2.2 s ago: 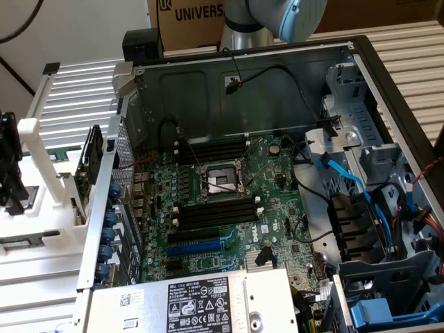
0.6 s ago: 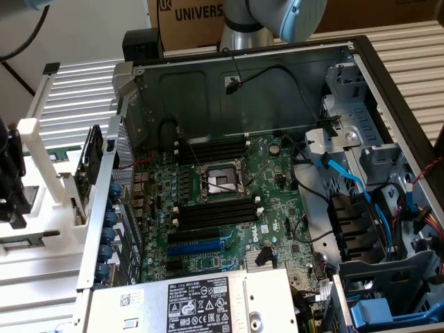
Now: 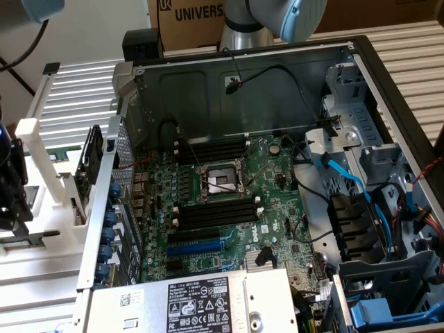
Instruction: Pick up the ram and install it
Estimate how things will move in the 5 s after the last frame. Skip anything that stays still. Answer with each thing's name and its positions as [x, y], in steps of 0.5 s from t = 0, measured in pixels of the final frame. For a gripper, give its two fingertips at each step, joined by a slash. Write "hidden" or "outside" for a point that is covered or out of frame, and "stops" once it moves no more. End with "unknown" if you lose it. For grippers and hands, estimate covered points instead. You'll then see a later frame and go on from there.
black robot gripper: [22, 237]/[28, 221] [25, 241]/[30, 225] [27, 245]/[31, 229] [28, 247]/[33, 232] [29, 248]/[33, 234] [29, 246]/[32, 236] [29, 245]/[32, 237] stops

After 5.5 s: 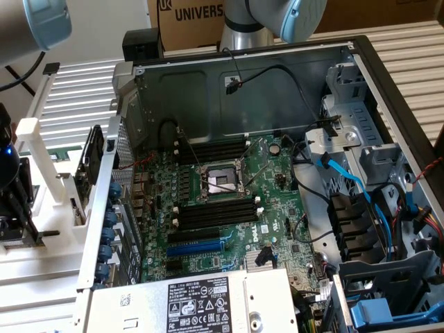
green RAM stick: [21, 241] [19, 237] [18, 234] [17, 230] [15, 227] [10, 220] [4, 212] [2, 201] [0, 193] [0, 186] [0, 180]
black robot gripper: [30, 243]/[31, 240] [28, 239]/[28, 236] [25, 236]/[26, 233] [23, 232]/[24, 229] [21, 228]/[22, 225] [16, 221]/[18, 218] [10, 213]/[12, 210] [4, 202]/[6, 199] [1, 196]/[2, 193] outside outside

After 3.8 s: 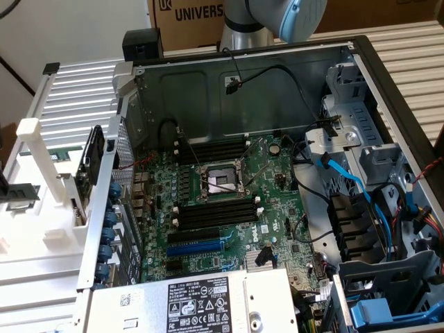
green RAM stick: [0, 195] [0, 189] [0, 183] [0, 173] [0, 160] [0, 147] [0, 136] [0, 128] [0, 119] [3, 108] [6, 97]
black robot gripper: [1, 196]/[2, 193] outside outside outside outside outside outside outside [1, 121]/[2, 118] [6, 110]/[7, 107] [11, 99]/[13, 96]

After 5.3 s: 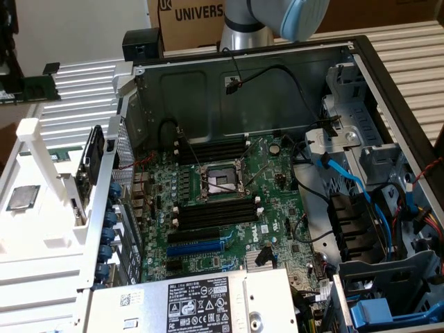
green RAM stick: [8, 91] [17, 82] [26, 73] [38, 68] [52, 63] [67, 59] [86, 55] [106, 52] [126, 48] [143, 47] [158, 50]
black robot gripper: [15, 92]/[16, 89] [24, 83]/[25, 80] [33, 74]/[34, 71] [46, 69]/[47, 66] [60, 64]/[61, 61] [75, 60]/[76, 57] [94, 56]/[95, 53] [114, 52]/[115, 49] [135, 49]/[136, 46] [153, 48]/[154, 45] [168, 51]/[168, 48]

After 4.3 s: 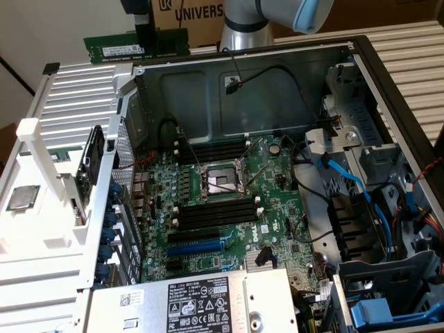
green RAM stick: [137, 46] [152, 49] [166, 52] [181, 55] [195, 58] [204, 63] [209, 71] [214, 78] [219, 85] stops
black robot gripper: [147, 46]/[148, 44] [162, 49]/[162, 47] [177, 52]/[177, 50] [192, 55]/[192, 53] [206, 58]/[206, 56] [215, 64]/[215, 61] [220, 71]/[220, 69] [225, 79]/[225, 76] [230, 86]/[230, 83] stops

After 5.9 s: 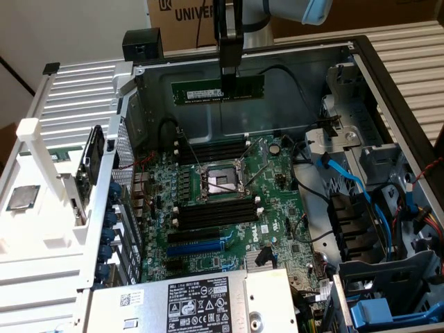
green RAM stick: [219, 89] [215, 92] [212, 96] [212, 99] [211, 104] [211, 106] [211, 109] [212, 114] [212, 121] [213, 126] [213, 130]
black robot gripper: [229, 90]/[229, 87] [225, 94]/[225, 91] [223, 97]/[223, 94] [222, 101]/[222, 98] [221, 105]/[221, 102] [221, 107]/[221, 104] [221, 111]/[221, 108] [221, 115]/[221, 113] [222, 122]/[222, 120] [223, 127]/[223, 125] [223, 132]/[223, 129]

